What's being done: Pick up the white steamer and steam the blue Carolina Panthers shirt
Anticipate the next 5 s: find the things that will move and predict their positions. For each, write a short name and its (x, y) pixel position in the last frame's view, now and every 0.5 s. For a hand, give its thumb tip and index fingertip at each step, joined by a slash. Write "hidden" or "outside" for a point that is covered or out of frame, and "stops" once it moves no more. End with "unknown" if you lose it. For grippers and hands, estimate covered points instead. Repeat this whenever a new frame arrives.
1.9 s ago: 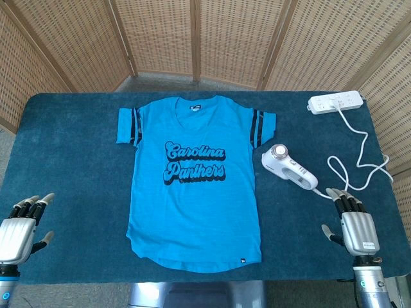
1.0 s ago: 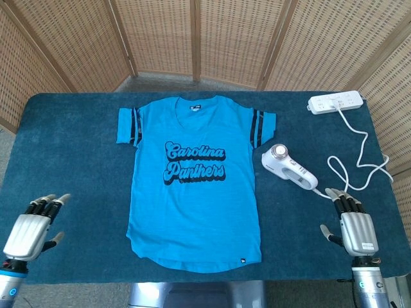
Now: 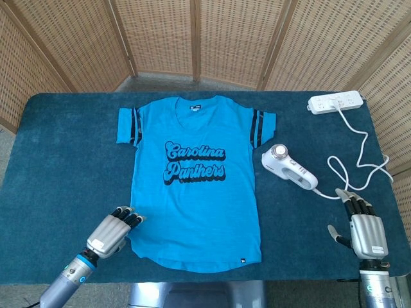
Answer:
left robot hand: (125, 241)/(145, 218) (135, 240)/(147, 230) (135, 238)/(140, 236) (137, 237)/(139, 238) (134, 239)/(138, 237) (136, 241)/(139, 239) stops
right robot hand: (329, 225)/(336, 189) (329, 225)/(337, 189) (331, 225)/(339, 189) (329, 224)/(336, 188) (317, 218)/(322, 181) (292, 202)/(293, 165) (285, 189)/(286, 153) (287, 184)/(288, 147) (292, 181)/(294, 143) (301, 179)/(302, 139) (308, 173)/(309, 133)

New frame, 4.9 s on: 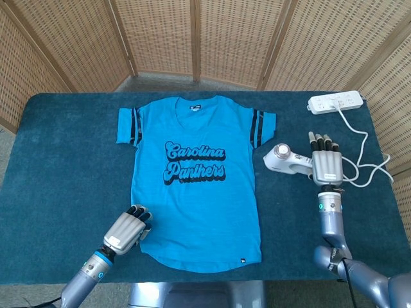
white handheld steamer: (292, 162) (292, 160) (294, 159) (296, 158) (295, 158) (294, 161) (289, 164) (275, 167) (255, 174) (240, 181) (226, 186)
right robot hand: (309, 174)/(310, 133) (304, 171)/(305, 133) (302, 168)/(303, 137) (303, 167)/(304, 142) (301, 167)/(302, 143) (299, 169)/(300, 147) (296, 171)/(297, 151) (284, 174)/(286, 155) (264, 181)/(265, 161) (249, 187)/(249, 167) (235, 192)/(236, 172)

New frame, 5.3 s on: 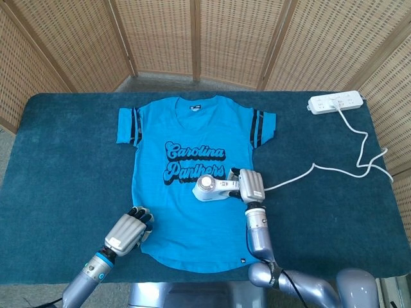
white handheld steamer: (220, 188) (222, 189) (230, 186) (225, 188) (222, 190) (235, 185) (235, 185) (224, 189) (228, 188) (242, 177) (239, 172)
right robot hand: (229, 193)/(230, 174) (230, 194)/(231, 175) (238, 192)/(239, 173) (234, 194)/(234, 174) (231, 196)/(230, 176) (244, 191)/(244, 172) (243, 192)/(244, 172) (232, 195)/(232, 176) (236, 194)/(236, 175) (250, 183)/(250, 165) (246, 179)/(248, 160)

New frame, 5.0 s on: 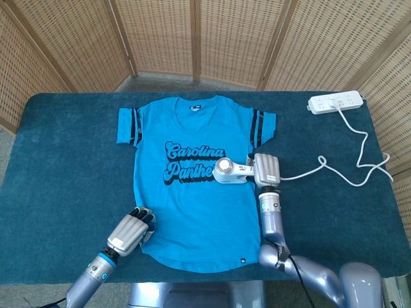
white handheld steamer: (238, 171) (235, 178) (234, 186) (234, 188) (234, 183) (232, 188) (234, 182) (233, 185) (230, 196) (231, 203) (245, 188)
right robot hand: (246, 178)/(247, 160) (243, 185)/(244, 166) (242, 192)/(243, 173) (242, 194)/(242, 174) (242, 189)/(242, 170) (240, 195)/(240, 175) (242, 189)/(242, 169) (241, 191)/(241, 172) (239, 202)/(238, 182) (240, 208)/(239, 188) (255, 194)/(254, 175)

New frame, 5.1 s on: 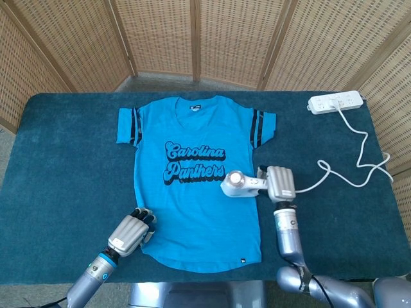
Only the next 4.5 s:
white handheld steamer: (249, 184) (281, 171) (299, 173) (297, 177) stops
left robot hand: (142, 244)/(145, 242) (142, 244)/(145, 242) (142, 244)/(145, 242) (141, 244)/(144, 241) (141, 244)/(144, 241) (142, 244)/(145, 242) (140, 246)/(144, 243) (137, 248)/(140, 242) (126, 244)/(128, 233) (112, 239)/(115, 224)
right robot hand: (258, 191)/(258, 171) (290, 180)/(293, 160) (307, 181)/(311, 162) (304, 185)/(308, 167) (304, 187)/(307, 165) (303, 188)/(307, 162) (304, 190)/(308, 163) (306, 191)/(310, 165) (311, 190)/(315, 163) (312, 191)/(317, 163)

